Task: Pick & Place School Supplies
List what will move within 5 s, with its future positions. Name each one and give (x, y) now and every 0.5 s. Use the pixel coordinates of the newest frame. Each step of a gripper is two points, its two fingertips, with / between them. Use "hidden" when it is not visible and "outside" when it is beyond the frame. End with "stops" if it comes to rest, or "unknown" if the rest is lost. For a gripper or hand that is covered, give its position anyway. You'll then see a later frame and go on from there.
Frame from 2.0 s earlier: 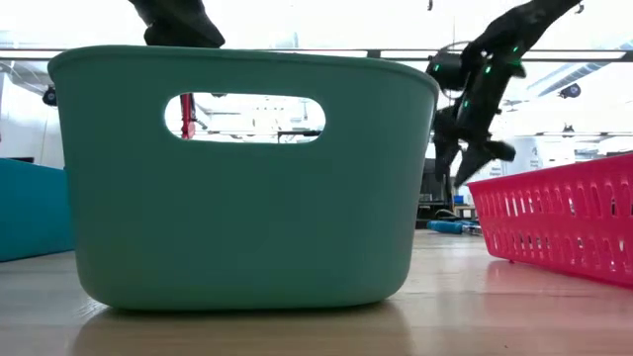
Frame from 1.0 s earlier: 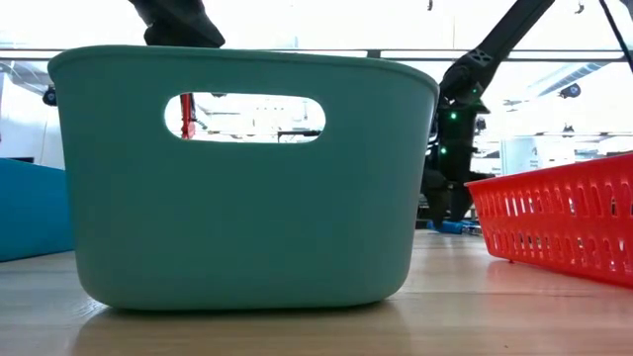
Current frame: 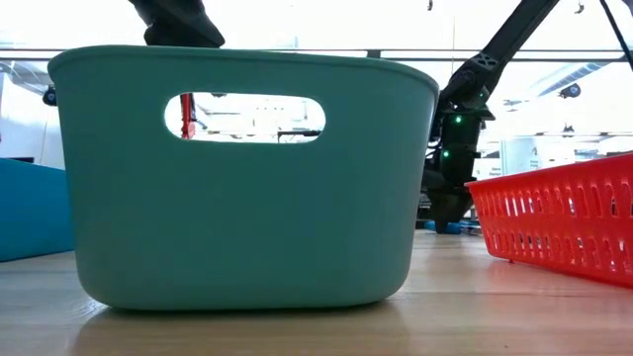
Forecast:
blue-handled can opener: (454, 227) (455, 227) (449, 214) (437, 180) (418, 110) (409, 56) (401, 27) (372, 8) (326, 16) (309, 31) (333, 53)
right gripper: (440, 233)/(446, 229) (439, 233)/(444, 229) (433, 219)/(438, 216) (421, 183)/(427, 181) (399, 107)/(406, 108) (384, 42)/(392, 46) (368, 8)/(379, 14) (336, 0)/(353, 2) (286, 17)/(308, 20) (263, 42)/(287, 49) (282, 80)/(305, 88)

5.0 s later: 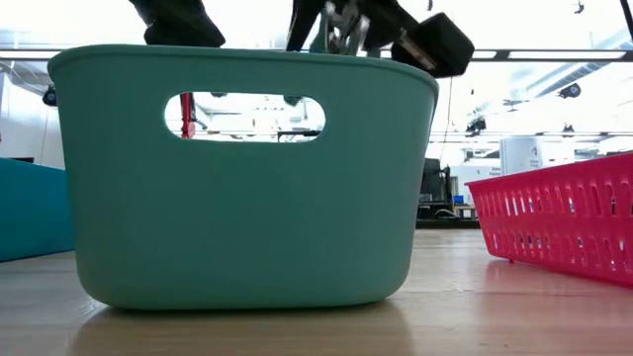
blue-handled can opener: (333, 53) (312, 102) (300, 141) hidden hidden hidden hidden hidden hidden hidden hidden
right gripper: (282, 80)/(305, 88) (272, 127)/(296, 134) (259, 154)/(283, 163) (262, 175)/(285, 182) (262, 190)/(288, 198) (251, 181)/(289, 192) (269, 135)/(306, 145) (394, 103)/(414, 109) (461, 139)/(476, 139) (494, 182)/(510, 182) (505, 218)/(522, 218)

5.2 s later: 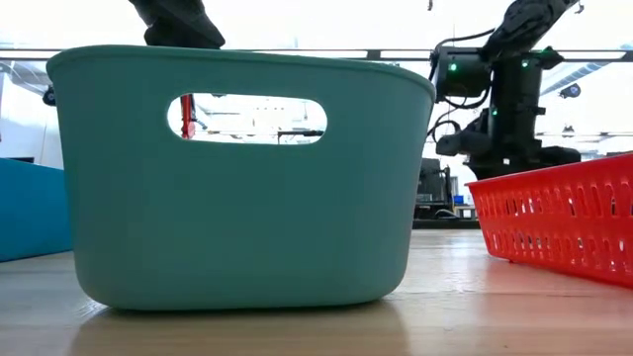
blue-handled can opener: (526, 242) (526, 242) (524, 242) (518, 223) (501, 174) (478, 129) (451, 107) (386, 95) (348, 99) hidden hidden
green plastic bin: (241, 176) (241, 176) (241, 176) (241, 176) (241, 176) (241, 176) (241, 176) (241, 176) (243, 176) (249, 176) (256, 176)
right gripper: (501, 229)/(520, 229) (497, 249)/(518, 249) (498, 250)/(509, 249) (489, 229)/(500, 228) (467, 176)/(477, 175) (433, 131)/(444, 132) (401, 113)/(413, 116) (338, 103)/(353, 108) (298, 118)/(315, 122) (288, 147)/(307, 151) (278, 175)/(299, 180)

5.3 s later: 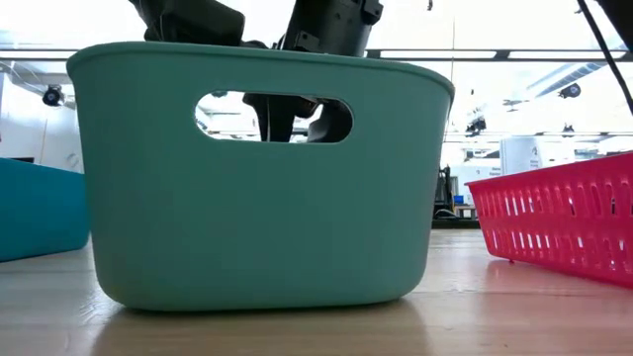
right gripper: (272, 193)/(294, 197) (262, 183)/(290, 188) (269, 158)/(300, 163) (311, 116)/(340, 120) (351, 105)/(378, 107) (369, 138)/(393, 140) (373, 180)/(396, 182) (373, 199)/(396, 201) (373, 213)/(395, 215) (372, 227)/(395, 230) (373, 230)/(396, 233)

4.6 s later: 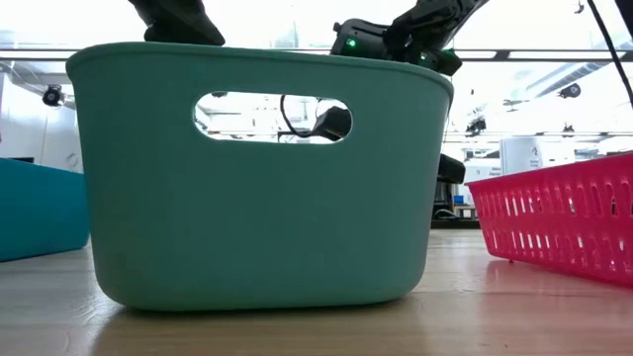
right gripper: (372, 229)/(395, 232) (373, 230)/(396, 233) (370, 234)/(392, 236) (367, 237)/(388, 238) (369, 241)/(388, 241) (373, 246)/(385, 245) (374, 246)/(383, 245) (371, 223)/(381, 223) (400, 174)/(413, 173) (449, 107)/(466, 105) (500, 62)/(520, 59)

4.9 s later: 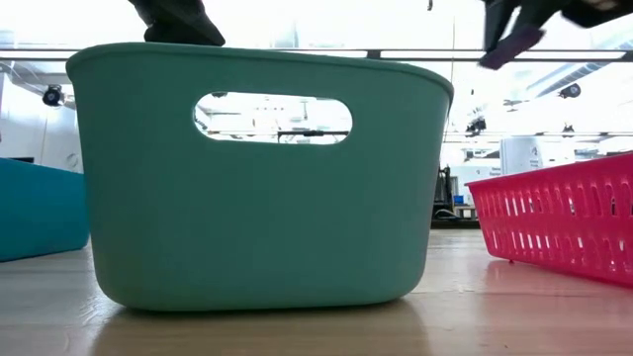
flat purple eraser: (511, 47) (576, 83) (604, 172) (599, 232) (595, 249) (594, 257) stops
right gripper: (489, 53)/(508, 51) (545, 95)/(564, 91) (578, 182)/(599, 179) (578, 240)/(600, 238) (559, 227)/(593, 231) (538, 199)/(587, 210) (491, 114)/(526, 130) (457, 74)/(471, 89) (443, 87)/(448, 99) (437, 87)/(440, 99) (431, 85)/(435, 96)

